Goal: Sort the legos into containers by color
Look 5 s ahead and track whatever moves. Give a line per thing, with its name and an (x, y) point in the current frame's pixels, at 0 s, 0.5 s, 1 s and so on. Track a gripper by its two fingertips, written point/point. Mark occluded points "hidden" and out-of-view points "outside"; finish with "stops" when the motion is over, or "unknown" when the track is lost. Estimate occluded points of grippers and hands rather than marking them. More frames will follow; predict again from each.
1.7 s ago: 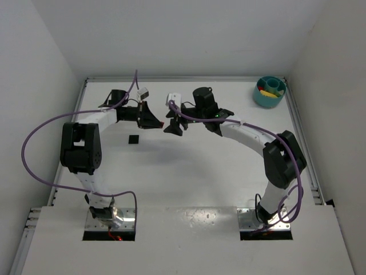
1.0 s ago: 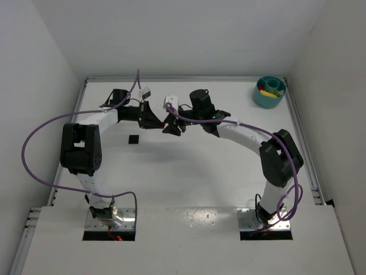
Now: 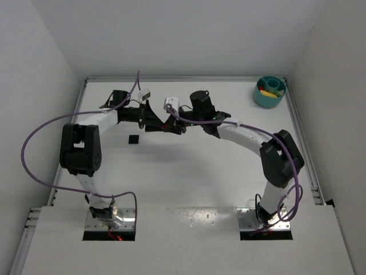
robot's left gripper: (163, 129)/(164, 124) (142, 118)/(147, 115) (143, 114)/(148, 111) (143, 114)/(149, 111) (143, 113)/(149, 110) (144, 113)/(150, 110) (144, 114)/(150, 111) (146, 114)/(151, 111) (147, 115)/(152, 114) (152, 120)/(158, 122) (124, 128)/(129, 137)
robot's right gripper: (163, 129)/(164, 125) (192, 118)/(195, 115) (235, 87)/(239, 85) (252, 84)/(256, 83) (260, 83)/(264, 83) (263, 83)/(267, 83) (261, 84)/(265, 84) (257, 83)/(267, 84) (250, 80)/(260, 80) (253, 99)/(265, 98) (232, 104)/(243, 100)

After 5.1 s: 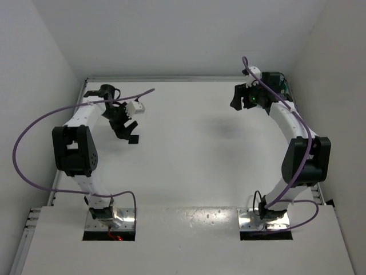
black square lego plate: (134, 139) (134, 139) (134, 139) (134, 139) (134, 139) (139, 137) (155, 128) (171, 119) (176, 117) (177, 115) (186, 108)
robot's left gripper: (123, 126)/(129, 139) (127, 129)/(127, 144) (134, 130)/(134, 146) (136, 131)/(135, 146) (135, 136)/(134, 145) (139, 135)/(140, 142) (166, 116)/(168, 124) (173, 114)/(175, 123) (175, 113)/(178, 122) (174, 112)/(177, 121) (170, 114)/(176, 129)
robot's right gripper: (231, 104)/(242, 101) (230, 107)/(240, 103) (230, 108)/(240, 104) (230, 108)/(240, 104) (229, 107)/(239, 104) (216, 102)/(224, 102) (195, 104)/(200, 107) (182, 107)/(186, 109) (178, 113)/(181, 114) (176, 115)/(177, 115) (186, 107)/(186, 107)

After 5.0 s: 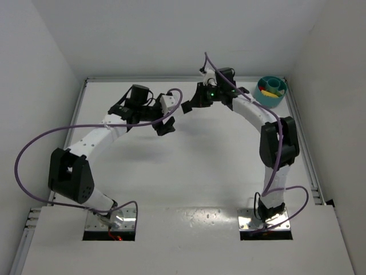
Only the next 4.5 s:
robot's left gripper: (170, 114)/(175, 130) (166, 111)/(175, 128) (165, 107)/(176, 122) (166, 106)/(177, 121) (166, 109)/(176, 124) stops
robot's right gripper: (189, 105)/(189, 105) (252, 65)/(252, 65) (268, 69)/(268, 68) (271, 78)/(272, 78) (276, 75)/(276, 75) (274, 79)/(274, 79) (277, 78)/(278, 78) (276, 79)/(279, 79) (269, 83)/(278, 83) (266, 74)/(279, 76)

